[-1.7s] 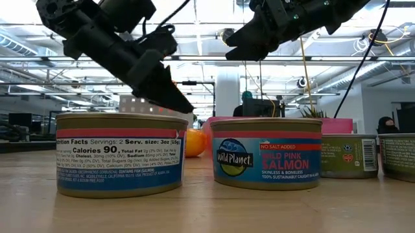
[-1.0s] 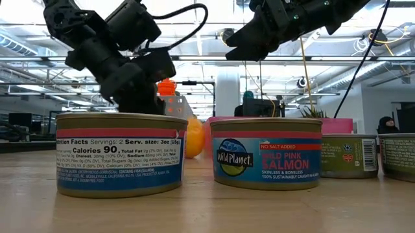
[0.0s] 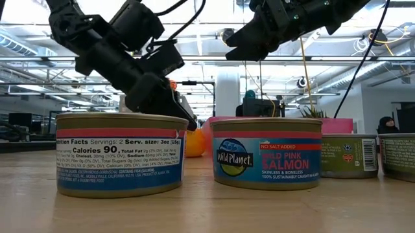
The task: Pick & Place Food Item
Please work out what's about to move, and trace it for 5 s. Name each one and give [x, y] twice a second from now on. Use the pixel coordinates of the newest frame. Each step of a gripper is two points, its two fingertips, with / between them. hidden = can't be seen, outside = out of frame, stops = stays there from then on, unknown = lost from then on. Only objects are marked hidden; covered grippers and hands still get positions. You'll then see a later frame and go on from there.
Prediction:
yellow oblong food item: [189, 141] [193, 141] [196, 142] [200, 145] [200, 145] [202, 141] [204, 136] [202, 65] [225, 73] [226, 113] hidden
robot's left gripper: [195, 128]/[194, 130] [140, 151]/[123, 145] [159, 103]/[143, 97] [178, 88]/[167, 80] [181, 42]/[177, 31] [177, 26]/[173, 14] stops
robot's right gripper: [225, 46]/[225, 59] [225, 46]/[225, 59] [225, 46]/[225, 58] [215, 39]/[211, 58] [183, 109]/[190, 114] [197, 137]/[203, 140] [205, 147]/[206, 146] [205, 49]/[208, 52] [222, 78]/[229, 78] [224, 115]/[231, 114] [220, 114]/[230, 114]

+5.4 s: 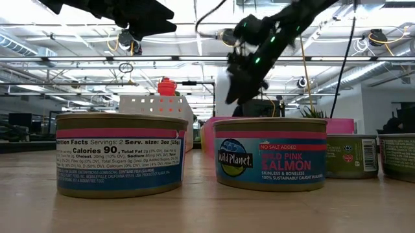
pink plastic bin: [277, 138] [277, 138] [277, 138] [269, 138] [261, 138] [253, 138] stops
robot's right gripper: [228, 104]/[238, 105] [294, 61]/[290, 76] [358, 118]/[362, 116] [335, 132]/[341, 132] [335, 121]/[331, 129] [281, 141]/[279, 141] [276, 130]/[276, 130] outside outside outside outside

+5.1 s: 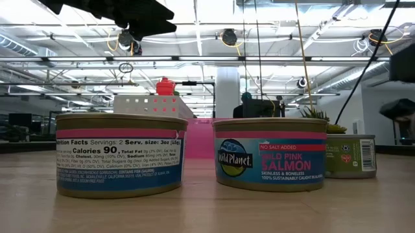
robot's right gripper: outside [351, 126]/[351, 126] outside outside/[363, 79] outside/[372, 120] [413, 92]/[373, 95] outside outside outside outside outside

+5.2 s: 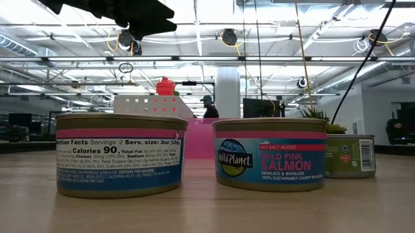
green food can: hidden hidden hidden hidden hidden hidden hidden [271, 74] [253, 120] [251, 130] [253, 129]
robot's right gripper: outside outside outside outside outside outside outside [256, 80]/[259, 79] [250, 126]/[248, 117] [249, 130]/[245, 118] [249, 129]/[245, 118]

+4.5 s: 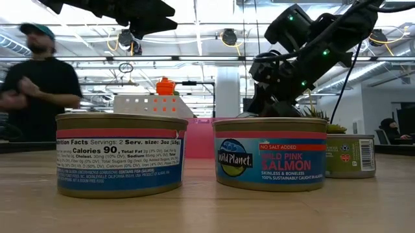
green food can: [338, 156] [338, 156] [338, 156] [338, 156] [338, 156] [338, 156] [338, 156] [340, 156] [348, 155] [356, 155] [363, 154]
robot's right gripper: [249, 130]/[245, 118] [249, 129]/[245, 118] [250, 118]/[247, 104] [270, 76]/[264, 90] [292, 127]/[289, 127] [288, 131]/[288, 131] [291, 131]/[291, 131] [316, 107]/[316, 107] [356, 144]/[356, 144] [378, 159]/[378, 159] [325, 91]/[325, 91]

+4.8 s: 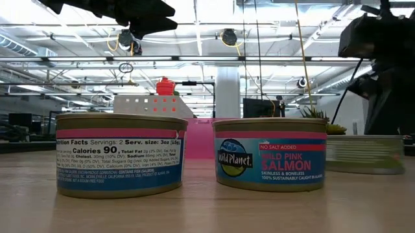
green food can: [361, 155] [365, 154] [366, 154] [364, 154] [364, 154] [361, 154] [360, 154] [372, 145] [384, 132] [368, 132] [351, 133]
robot's right gripper: [364, 142]/[364, 142] [363, 88]/[363, 88] [390, 133]/[390, 133] outside [385, 125]/[385, 125] [397, 153]/[397, 153] [380, 129]/[380, 129] [391, 151]/[391, 151] [402, 166]/[402, 166] [372, 117]/[372, 117] [366, 61]/[347, 65]

